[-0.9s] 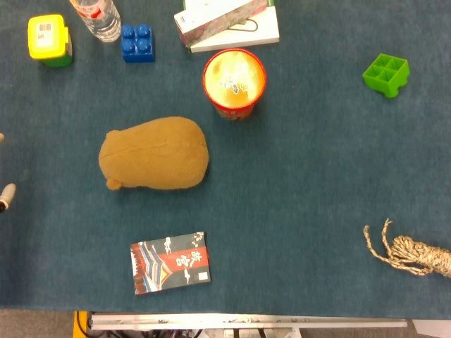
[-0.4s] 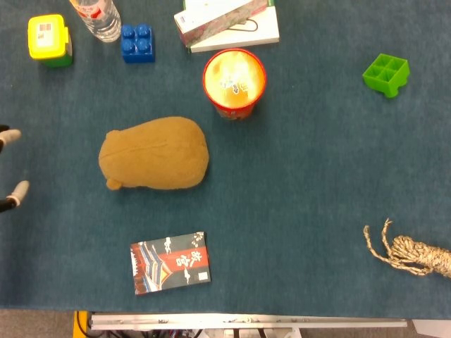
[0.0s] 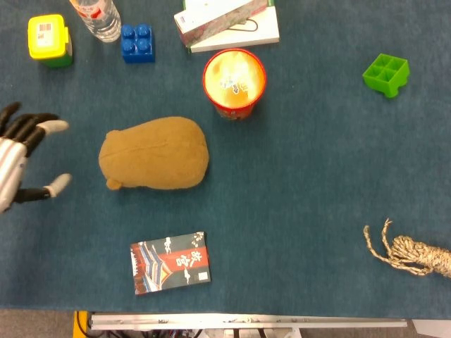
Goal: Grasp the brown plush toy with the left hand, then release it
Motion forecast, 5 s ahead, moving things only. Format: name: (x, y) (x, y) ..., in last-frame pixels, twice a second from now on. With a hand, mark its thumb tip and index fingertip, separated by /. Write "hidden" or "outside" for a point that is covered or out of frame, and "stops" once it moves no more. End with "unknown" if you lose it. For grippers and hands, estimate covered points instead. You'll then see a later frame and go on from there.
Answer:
brown plush toy: (154, 154) (154, 154) (154, 154) (154, 154) (154, 154) (149, 154) (152, 156) (146, 155) stops
five-fingered robot hand: (69, 176)/(67, 125) (144, 184)/(153, 137) (182, 184)/(192, 142) (204, 184)/(212, 145) (211, 190)/(215, 151) (204, 192)/(205, 153) (216, 200)/(218, 159) (202, 189)/(201, 152) (204, 194)/(203, 156) (202, 194)/(200, 157) (198, 193)/(200, 154)

